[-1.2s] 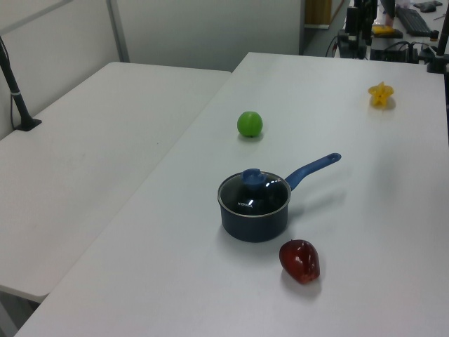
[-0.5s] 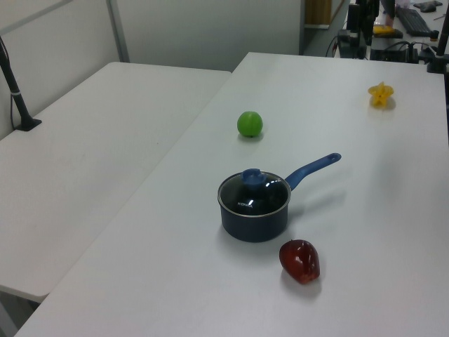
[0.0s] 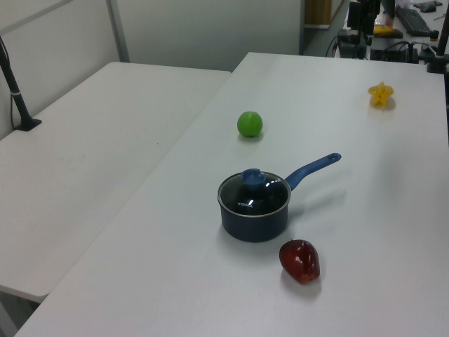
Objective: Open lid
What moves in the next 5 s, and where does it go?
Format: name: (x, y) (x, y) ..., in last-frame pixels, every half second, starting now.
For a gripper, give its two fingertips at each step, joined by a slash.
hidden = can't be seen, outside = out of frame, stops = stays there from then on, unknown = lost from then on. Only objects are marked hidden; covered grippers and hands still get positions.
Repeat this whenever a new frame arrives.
glass lid with blue knob: (254, 192) (254, 192) (254, 192) (254, 192) (254, 192) (254, 192) (254, 192) (252, 188) (260, 157) (277, 132) (286, 126)
gripper: (370, 34)/(356, 44) (351, 49)/(336, 60) (293, 101)/(271, 113) (273, 144)/(246, 156) (272, 166)/(245, 180) (268, 173)/(243, 184) (262, 175)/(242, 183) (260, 173)/(241, 180) (262, 138)/(242, 143) (287, 113)/(269, 119) (296, 104)/(280, 110)

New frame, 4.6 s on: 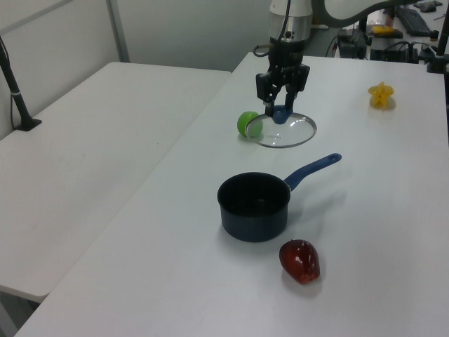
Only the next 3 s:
glass lid with blue knob: (281, 128) (287, 125) (288, 138) (287, 155) (286, 161) stops
gripper: (288, 111)/(270, 116) (297, 103)/(282, 109) (294, 120)/(279, 125) (292, 141)/(277, 147) (292, 145)/(277, 151) (304, 115)/(281, 124) (329, 67)/(311, 77)

